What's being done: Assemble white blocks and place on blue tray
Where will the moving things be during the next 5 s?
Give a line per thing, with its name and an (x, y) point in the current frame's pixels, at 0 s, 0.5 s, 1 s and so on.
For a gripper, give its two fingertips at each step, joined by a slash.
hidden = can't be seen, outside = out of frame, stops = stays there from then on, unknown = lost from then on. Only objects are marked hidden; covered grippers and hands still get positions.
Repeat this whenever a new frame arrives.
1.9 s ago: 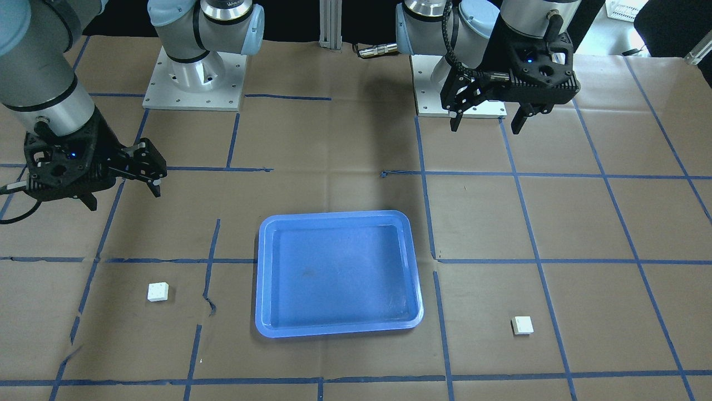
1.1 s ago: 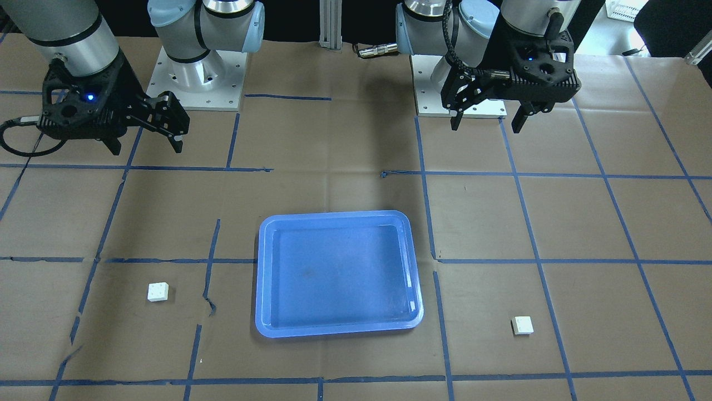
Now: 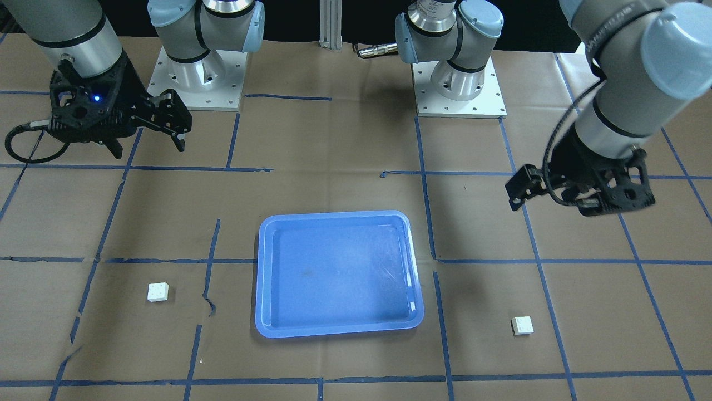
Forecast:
small white block: (522, 325) (522, 325) (522, 325) (524, 326) (526, 326) (493, 310) (417, 275) (378, 258) (361, 253) (354, 259) (347, 265)
robot's left gripper: (560, 201)/(512, 207) (570, 292)/(526, 291) (553, 317)/(512, 314) (543, 321)/(509, 318) (535, 323)/(513, 321) (519, 316)/(503, 312) (430, 280)/(418, 268) (376, 258)/(373, 243) (364, 263)/(364, 248) (361, 271)/(360, 256) (349, 275)/(348, 260)
robot's right gripper: (181, 150)/(124, 155) (171, 166)/(115, 182) (159, 178)/(106, 205) (137, 188)/(95, 227) (120, 210)/(88, 256) (122, 240)/(102, 287) (138, 264)/(126, 307) (154, 270)/(148, 310) (156, 274)/(151, 309) (156, 285)/(154, 301) (150, 283)/(147, 299)

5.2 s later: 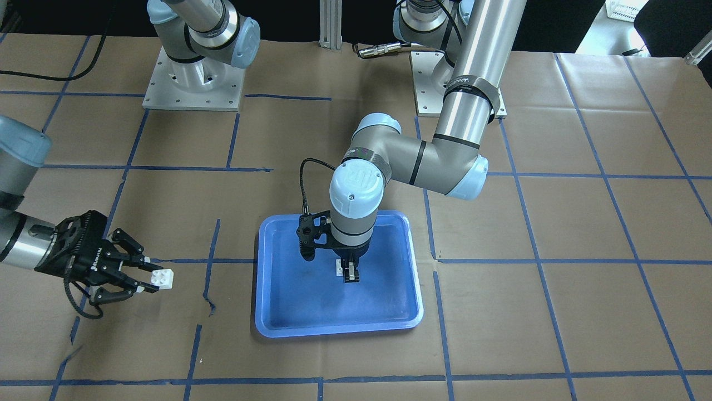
small white block: (162, 280) (203, 262) (244, 265) (286, 270) (322, 274) (325, 272) (328, 271) stops
robot's left gripper: (347, 275)/(346, 257) (352, 278)/(349, 240) (404, 218)/(392, 177) (447, 169)/(422, 130) (483, 153)/(433, 131) (505, 140)/(450, 138) stops
robot's right gripper: (161, 272)/(158, 288) (200, 254)/(196, 270) (259, 254)/(254, 269) (312, 259)/(309, 274) (320, 268)/(316, 282) (325, 266)/(322, 281) (326, 263)/(323, 277) (327, 261)/(324, 275) stops

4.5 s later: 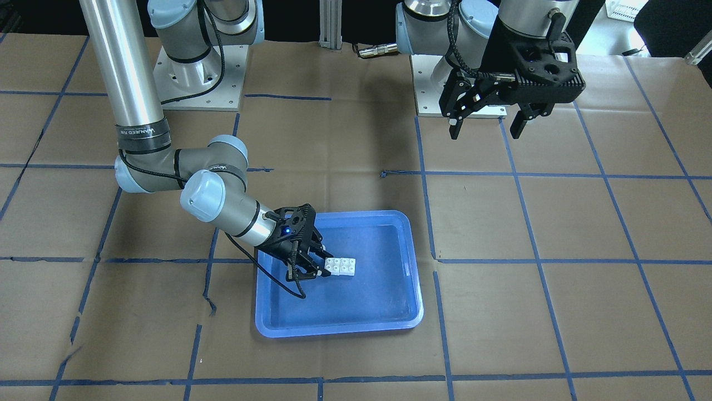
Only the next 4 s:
robot's right gripper: (330, 259)/(328, 273) (330, 259)/(328, 273) (330, 257)/(328, 274) (331, 255)/(327, 276) (322, 246)/(309, 283) (284, 230)/(252, 264) (226, 197)/(176, 214) (199, 151)/(140, 156) (195, 142)/(135, 145)

